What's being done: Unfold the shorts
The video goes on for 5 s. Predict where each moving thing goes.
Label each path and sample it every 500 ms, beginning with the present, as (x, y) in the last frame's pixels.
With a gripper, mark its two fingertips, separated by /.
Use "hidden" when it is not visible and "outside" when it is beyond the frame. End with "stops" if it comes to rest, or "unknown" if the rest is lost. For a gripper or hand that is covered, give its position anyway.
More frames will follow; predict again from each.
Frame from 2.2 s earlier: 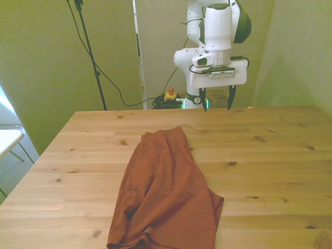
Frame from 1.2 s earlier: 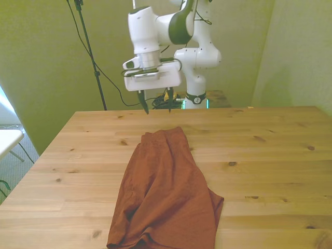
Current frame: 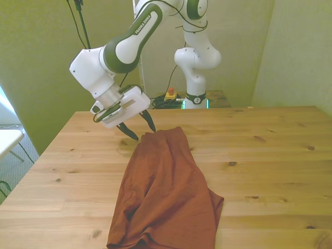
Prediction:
rust-orange shorts: (165, 195) (165, 195) (166, 195) (167, 195) (168, 194) (170, 192) (175, 191) stops
gripper: (138, 138)/(154, 130) (140, 138)/(154, 131) (144, 136)/(150, 133) (148, 135)/(148, 135) (173, 126)/(173, 126) (209, 118)/(209, 118) (227, 122)/(227, 122) (225, 126)/(230, 122) (187, 152)/(209, 148) (158, 166)/(185, 174) (142, 182)/(166, 194)

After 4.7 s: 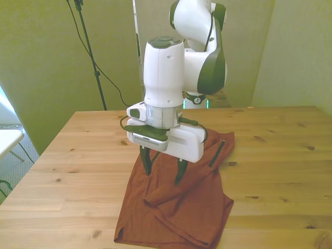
rust-orange shorts: (177, 191) (177, 191) (177, 191) (177, 191) (177, 191) (178, 191) (183, 190) (191, 189) (202, 191) (207, 192) (208, 192)
gripper: (150, 173)/(175, 184) (142, 188)/(167, 200) (148, 196)/(173, 206) (150, 196)/(167, 203) (157, 198)/(164, 201) (182, 194)/(182, 194) (234, 180)/(234, 180) (270, 179)/(270, 179) (303, 200)/(303, 200) (310, 200)/(312, 200) (294, 170)/(295, 170)

